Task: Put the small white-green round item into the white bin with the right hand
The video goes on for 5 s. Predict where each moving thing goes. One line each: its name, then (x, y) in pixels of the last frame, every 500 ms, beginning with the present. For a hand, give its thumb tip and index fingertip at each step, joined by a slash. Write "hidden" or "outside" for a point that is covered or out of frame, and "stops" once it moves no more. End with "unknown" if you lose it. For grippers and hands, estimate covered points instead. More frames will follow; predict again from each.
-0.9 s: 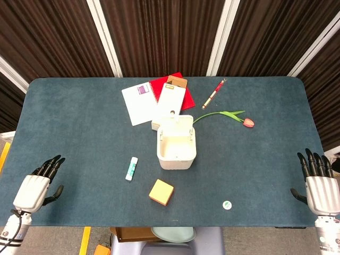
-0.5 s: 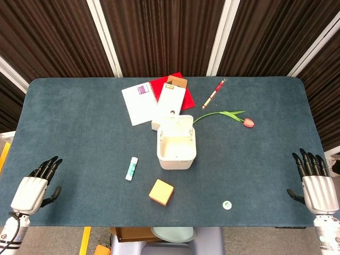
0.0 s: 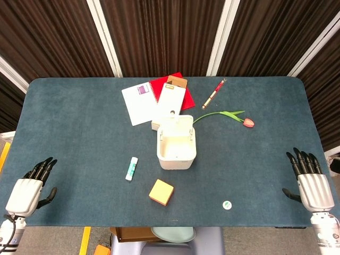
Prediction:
small white-green round cap: (227, 205) (227, 205) (227, 205) (227, 205) (227, 205) (227, 205) (227, 205) (226, 204) (227, 198) (229, 175) (208, 153)
right robot hand: (283, 189)/(287, 152) (258, 199)/(250, 168) (247, 207)/(237, 186) (243, 214)/(235, 199) (236, 211)/(228, 197) (231, 210)/(224, 198) (230, 210)/(224, 199) (229, 209)/(224, 199) (229, 204)/(224, 194) (230, 180)/(227, 170) (210, 158)/(207, 147)

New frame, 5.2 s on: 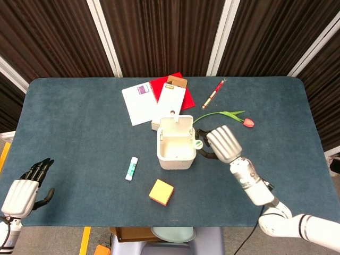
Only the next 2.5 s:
small white-green round cap: (198, 145) (184, 142) (175, 145) hidden hidden hidden
right robot hand: (200, 150)/(197, 139) (185, 148)/(183, 137) (186, 151)/(180, 131) (204, 150)/(197, 126) (252, 157)/(251, 137) (285, 173)/(289, 144)

